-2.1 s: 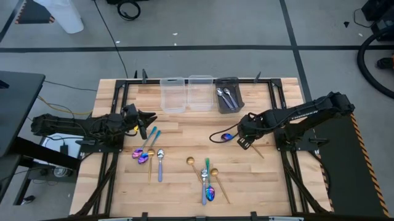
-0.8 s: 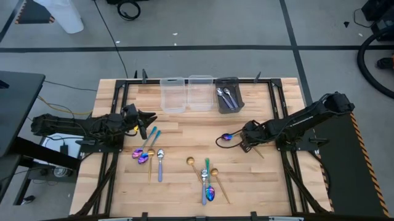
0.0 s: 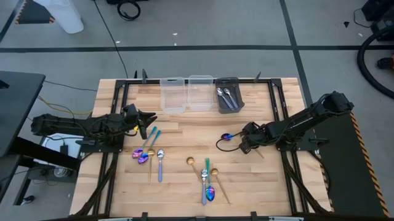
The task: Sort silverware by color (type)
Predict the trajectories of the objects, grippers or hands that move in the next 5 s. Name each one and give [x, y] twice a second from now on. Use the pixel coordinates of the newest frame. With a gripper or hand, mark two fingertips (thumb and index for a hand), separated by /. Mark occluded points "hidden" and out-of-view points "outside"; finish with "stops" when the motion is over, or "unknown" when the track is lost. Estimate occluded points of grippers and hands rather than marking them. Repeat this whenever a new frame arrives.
gold spoon: [251, 144] [247, 147] [240, 147] [233, 145] [225, 141] [218, 132] [213, 118] [209, 104] [207, 93] [208, 82] [196, 84]
robot's right gripper: [247, 142]/[249, 140] [243, 143]/[243, 142] [236, 144]/[236, 143] [228, 142]/[228, 141] [221, 137]/[221, 137] [214, 128]/[214, 127] [209, 114]/[209, 114] [206, 100]/[206, 100] [205, 88]/[205, 87] [205, 79]/[206, 78] [193, 81]/[193, 81]

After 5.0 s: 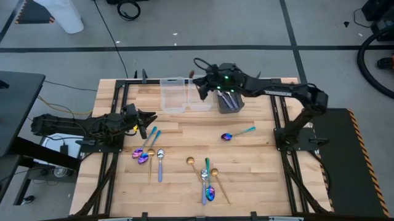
gold spoon: [196, 84] [193, 85] [198, 89] [201, 92] [201, 93] stops
robot's left gripper: [156, 113]/[158, 116] [156, 113]/[158, 116] [156, 113]/[158, 116] [156, 113]/[158, 116] [156, 113]/[158, 116] [156, 113]/[158, 116] [156, 113]/[158, 116] [157, 120]/[158, 123] [155, 125]/[156, 128] [149, 130]/[151, 132] [144, 135]/[146, 137]
robot's right gripper: [193, 81]/[193, 81] [190, 81]/[191, 81] [196, 85]/[197, 85] [198, 90]/[198, 90] [199, 91]/[200, 91] [198, 90]/[200, 89] [201, 92]/[203, 90] [200, 111]/[201, 108] [199, 130]/[200, 127] [201, 137]/[202, 134] [199, 139]/[200, 136]

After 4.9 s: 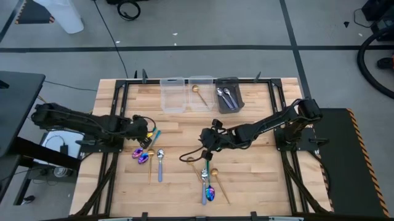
iridescent spoon with teal handle: [144, 144] [144, 144] [144, 144] [144, 144] [145, 142] [146, 139] [149, 135] [160, 129] [170, 122] [176, 115] [176, 106]
robot's left gripper: [145, 133]/[147, 136] [143, 138]/[146, 140] [144, 138]/[148, 142] [142, 141]/[147, 145] [145, 144]/[145, 145] [143, 141]/[143, 141] [148, 133]/[148, 133] [154, 131]/[154, 131] [172, 122]/[172, 123] [179, 112]/[179, 112] [179, 106]/[178, 107]
robot's right gripper: [199, 139]/[200, 136] [198, 137]/[200, 134] [198, 137]/[200, 134] [198, 138]/[200, 135] [198, 138]/[199, 135] [198, 138]/[199, 135] [200, 139]/[201, 135] [207, 137]/[208, 134] [214, 134]/[215, 131] [215, 137]/[217, 134] [217, 137]/[219, 134]

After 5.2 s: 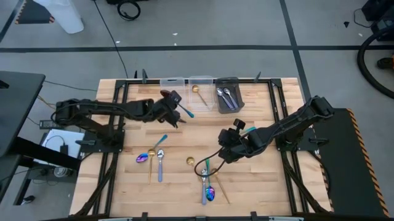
iridescent spoon with teal handle: [175, 103] [174, 93] [171, 88] [172, 90] [172, 91] [172, 94] stops
hand on the left: outside [124, 218]/[134, 213] [124, 208]/[134, 200] [130, 204]/[142, 195] [132, 204]/[143, 195] [131, 204]/[142, 196] [131, 205]/[142, 197] [127, 207]/[137, 201] outside outside outside
robot's left gripper: [178, 101]/[178, 102] [177, 92]/[176, 92] [173, 87]/[173, 87] [175, 89]/[174, 89] [175, 92]/[174, 92] [175, 95]/[174, 96] [175, 95]/[173, 96] [174, 91]/[172, 93] [179, 94]/[178, 97] [171, 121]/[172, 123] [158, 138]/[158, 140]

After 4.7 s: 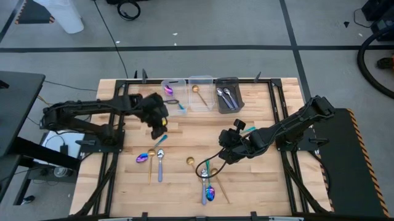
iridescent spoon with teal handle: [151, 150] [151, 150] [151, 150] [151, 150] [151, 150] [151, 150] [151, 147] [151, 142] [158, 129] [164, 117] [169, 106]
robot's left gripper: [167, 130]/[167, 132] [156, 140]/[157, 142] [156, 140]/[157, 144] [157, 143]/[160, 147] [154, 144]/[157, 148] [154, 145]/[156, 149] [155, 145]/[156, 146] [157, 140]/[157, 140] [163, 131]/[163, 132] [167, 116]/[167, 116] [175, 106]/[174, 107]

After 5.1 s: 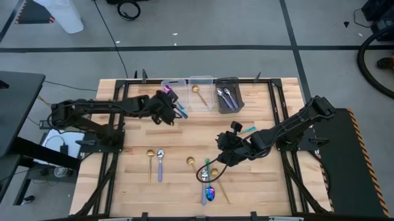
iridescent spoon with teal handle: [171, 104] [170, 95] [171, 91] [172, 92] [172, 95] stops
hand on the left: outside [122, 219]/[132, 214] [126, 212]/[136, 206] [131, 207]/[141, 200] [135, 205]/[146, 198] [134, 206]/[145, 199] [129, 208]/[140, 202] [124, 214]/[133, 209] [119, 220]/[127, 217] outside outside
robot's left gripper: [176, 106]/[176, 106] [176, 96]/[176, 97] [175, 92]/[175, 92] [176, 93]/[176, 93] [177, 99]/[176, 100] [177, 98]/[175, 101] [179, 91]/[177, 94] [178, 82]/[177, 85] [177, 82]/[177, 85] [173, 86]/[175, 90] [169, 112]/[170, 117]
robot's right gripper: [216, 139]/[218, 136] [216, 139]/[217, 136] [215, 139]/[217, 136] [215, 139]/[217, 136] [215, 139]/[217, 136] [215, 140]/[216, 136] [215, 140]/[216, 136] [215, 141]/[216, 137] [215, 141]/[216, 137] [212, 135]/[213, 132] [212, 131]/[213, 128]

